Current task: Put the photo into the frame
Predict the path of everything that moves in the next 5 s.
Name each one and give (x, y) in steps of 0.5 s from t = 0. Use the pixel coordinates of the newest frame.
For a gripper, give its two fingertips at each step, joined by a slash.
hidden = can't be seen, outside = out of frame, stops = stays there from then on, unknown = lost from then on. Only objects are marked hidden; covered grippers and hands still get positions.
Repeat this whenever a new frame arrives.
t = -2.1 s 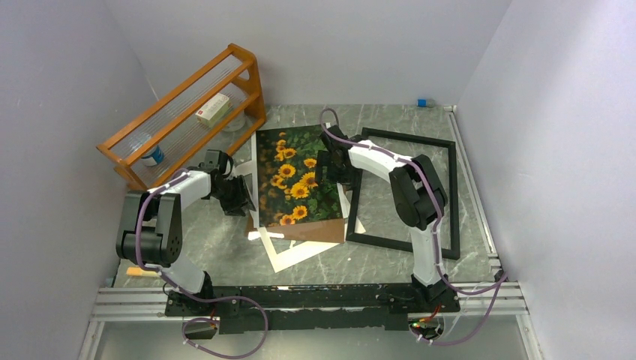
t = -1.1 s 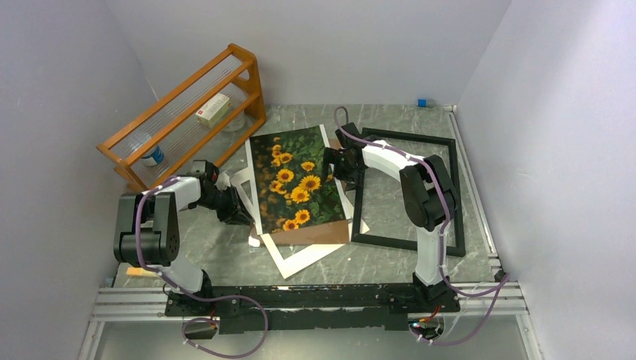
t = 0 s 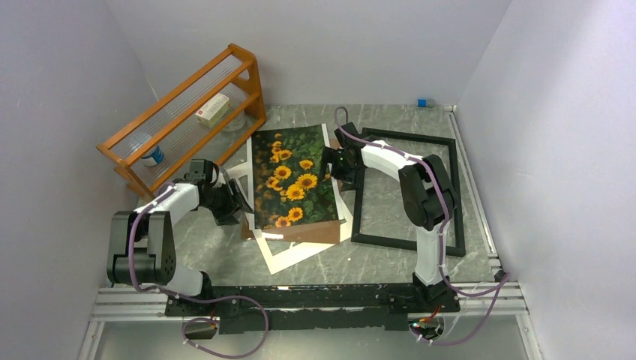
robot's left gripper: (238, 221)/(252, 211) (234, 243)/(250, 228) (249, 241)/(260, 228) (255, 229)/(265, 215) (252, 212)/(257, 197) (251, 208)/(257, 195) (245, 193)/(254, 183) (252, 193)/(255, 187) (252, 206)/(256, 201) (253, 209)/(253, 208) (247, 197)/(247, 197)

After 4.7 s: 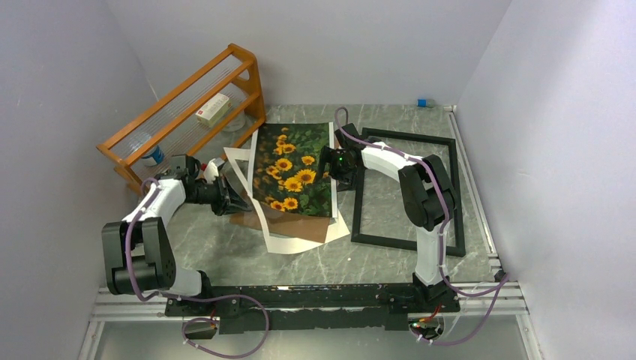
sunflower photo: (293, 169) (295, 168) (301, 166) (305, 162) (305, 162) (305, 162) (305, 162) (308, 167) (313, 161) stops
clear plastic sheet: (284, 185) (281, 183) (278, 179) (274, 179) (273, 180) (268, 180) (262, 181) (259, 180) (256, 179) (251, 184) (247, 186)
robot's left gripper: (252, 208)/(252, 208) (248, 190)/(248, 190) (250, 174)/(250, 174) (247, 171)/(247, 171) (246, 171)/(246, 171) (241, 170)/(241, 170) (231, 169)/(231, 169) (217, 172)/(217, 172) (217, 179)/(217, 179) (213, 159)/(213, 159) (217, 143)/(217, 143)
robot's right gripper: (314, 184)/(335, 192) (318, 193)/(344, 194) (276, 211)/(301, 199) (286, 229)/(298, 221) (281, 236)/(293, 228) (290, 235)/(290, 235) (307, 229)/(307, 229) (317, 220)/(318, 220) (318, 209)/(318, 209) (294, 210)/(313, 197) (288, 186)/(307, 174)

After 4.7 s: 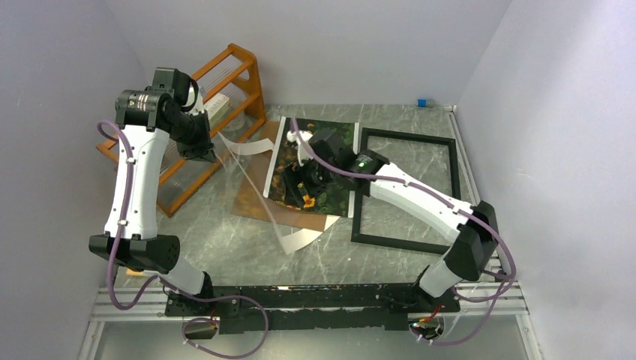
white mat border: (279, 189) (279, 190) (278, 191) (278, 191) (277, 194) (268, 205) stops
clear plastic sheet: (248, 187) (246, 186) (244, 185) (242, 185) (247, 179) (272, 152) (332, 115) (410, 121) (426, 130) (431, 136) (429, 137)
robot's left gripper: (216, 159)/(216, 159) (218, 151)/(218, 151) (219, 148)/(219, 148) (217, 149)/(217, 149) (187, 156)/(216, 137) (146, 143)/(179, 123) (203, 144)/(231, 134) (306, 159)/(321, 154) (350, 177)/(361, 177) (354, 180)/(364, 181) (360, 181)/(361, 181)
robot's right gripper: (285, 202)/(304, 188) (271, 176)/(292, 160) (215, 212)/(240, 186) (242, 205)/(243, 204) (255, 206)/(255, 206) (263, 180)/(263, 180) (360, 114)/(360, 114) (426, 100)/(427, 100) (453, 111)/(453, 111) (452, 124)/(452, 124) (451, 126)/(451, 126)

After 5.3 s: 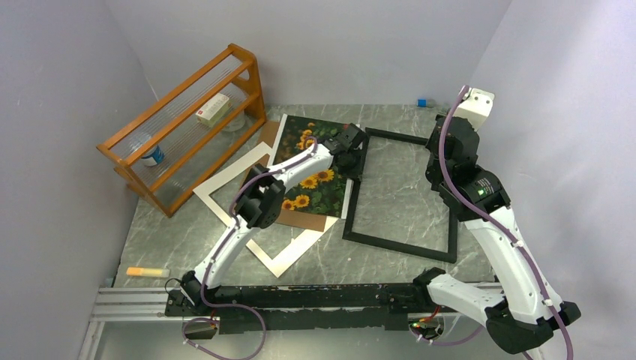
black picture frame: (405, 193) (379, 182) (356, 180) (339, 190) stops
clear plastic sheet: (429, 137) (401, 147) (372, 136) (347, 120) (338, 98) (333, 88) (328, 88) (328, 91) (338, 92) (337, 99) (336, 104)
robot's left gripper: (358, 179)/(359, 179) (335, 167)/(336, 167) (295, 170)/(297, 170) (281, 172)/(296, 169) (287, 125)/(304, 110) (308, 106)/(302, 80) (308, 112)/(300, 84) (313, 106)/(307, 87) (314, 82)/(314, 82) (303, 51)/(303, 51) (307, 72)/(307, 72)
robot's right gripper: (450, 126)/(450, 126) (429, 121)/(429, 121) (393, 111)/(393, 111) (374, 103)/(374, 103) (382, 81)/(382, 82) (382, 65)/(382, 65) (377, 63)/(377, 63) (371, 69)/(371, 69) (380, 82)/(386, 95) (385, 145)/(406, 162) (365, 101)/(381, 113)

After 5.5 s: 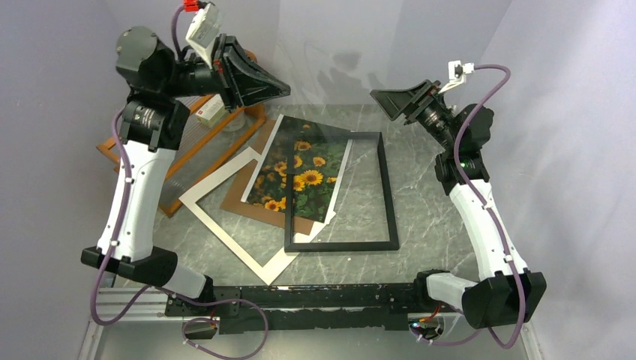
clear plastic sheet: (335, 99) (343, 80) (343, 80) (337, 83) (333, 89) (330, 106) (313, 152) (322, 180) (332, 185) stops
robot's left gripper: (289, 88)/(289, 88) (286, 85)/(286, 85) (285, 73)/(285, 73) (280, 63)/(280, 63) (277, 62)/(277, 62) (274, 62)/(275, 62) (265, 139)/(275, 134) (274, 187)/(283, 182) (274, 191)/(287, 185) (279, 189)/(291, 184) (280, 189)/(291, 184)
robot's right gripper: (373, 90)/(386, 90) (378, 95)/(388, 93) (381, 96)/(386, 82) (384, 95)/(384, 92) (380, 101)/(378, 98) (370, 103)/(370, 103) (350, 136)/(350, 136) (351, 163)/(351, 163) (360, 172)/(360, 172) (364, 177)/(364, 177) (363, 177)/(363, 177)

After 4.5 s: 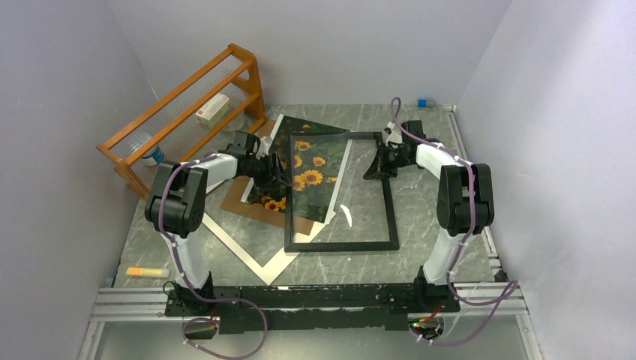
clear plastic sheet: (336, 186) (336, 187) (333, 180) (322, 164) (312, 159) (325, 180) (334, 188) stops
robot's left gripper: (279, 189)/(291, 184) (280, 189)/(291, 184) (280, 187)/(290, 183) (266, 176)/(279, 171) (249, 174)/(268, 167) (266, 189)/(282, 182) (274, 186)/(286, 181) (281, 184)/(292, 179) stops
robot's right gripper: (364, 177)/(364, 177) (363, 177)/(363, 177) (360, 169)/(360, 169) (349, 139)/(349, 139) (334, 139)/(334, 139) (347, 178)/(347, 178) (360, 180)/(360, 180) (363, 182)/(363, 182) (363, 180)/(363, 180) stops

